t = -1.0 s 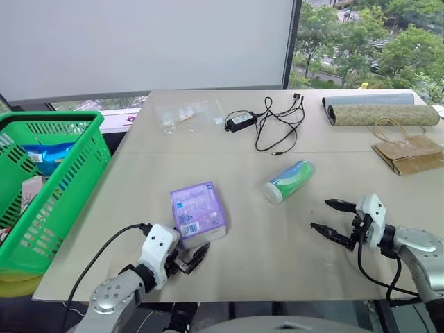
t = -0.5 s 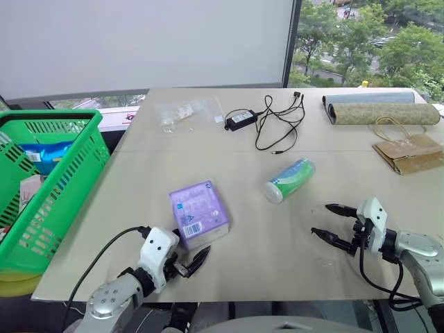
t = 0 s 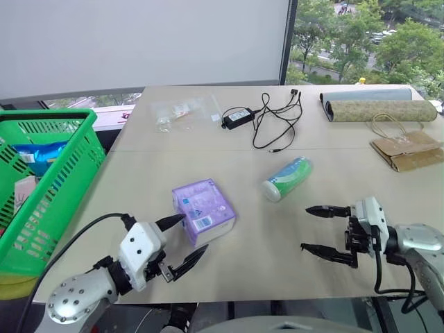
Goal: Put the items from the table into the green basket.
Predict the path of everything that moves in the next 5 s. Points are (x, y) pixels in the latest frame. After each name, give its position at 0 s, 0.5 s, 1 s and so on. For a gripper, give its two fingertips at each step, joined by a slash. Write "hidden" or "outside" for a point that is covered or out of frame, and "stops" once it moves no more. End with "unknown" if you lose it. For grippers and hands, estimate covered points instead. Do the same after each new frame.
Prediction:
purple soft package: (204, 212) (200, 217) (168, 192) (44, 103) hidden hidden hidden hidden hidden hidden hidden
green cylindrical pack of cups: (287, 179) (287, 179) (285, 178) (287, 179) (292, 180) (289, 181) (270, 179) (257, 180) (250, 180) (254, 176) (259, 172)
left gripper: (186, 215)/(209, 244) (201, 213)/(215, 246) (164, 196)/(178, 210) (28, 107)/(56, 122) (33, 142)/(61, 146) (200, 160)/(231, 168) (251, 169)/(279, 181) (254, 171)/(272, 180) (248, 173)/(262, 180) (228, 157)/(240, 162) (208, 141)/(219, 143)
right gripper: (305, 210)/(300, 245) (297, 198)/(292, 234) (290, 186)/(286, 224) (271, 149)/(267, 191) (281, 150)/(274, 188) (314, 172)/(301, 201) (332, 179)/(312, 205) (334, 178)/(313, 203) (332, 175)/(311, 201) (320, 164)/(299, 191) (308, 154)/(288, 181)

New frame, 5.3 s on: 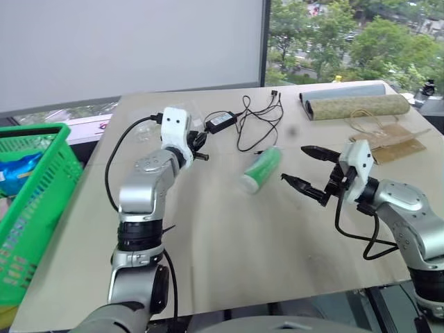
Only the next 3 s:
green cylindrical pack of cups: (262, 170) (270, 172) (237, 156) (182, 131) (127, 106) (53, 153) hidden
left gripper: (196, 132)/(207, 133) (240, 155)/(262, 164) (226, 153)/(252, 163) (171, 134)/(197, 143) (115, 116)/(141, 122) (34, 139)/(68, 143) (3, 146)/(44, 148)
right gripper: (300, 148)/(281, 176) (307, 157)/(288, 184) (303, 157)/(286, 184) (290, 150)/(275, 180) (277, 144)/(264, 175) (255, 136)/(252, 170) (250, 135)/(250, 170)

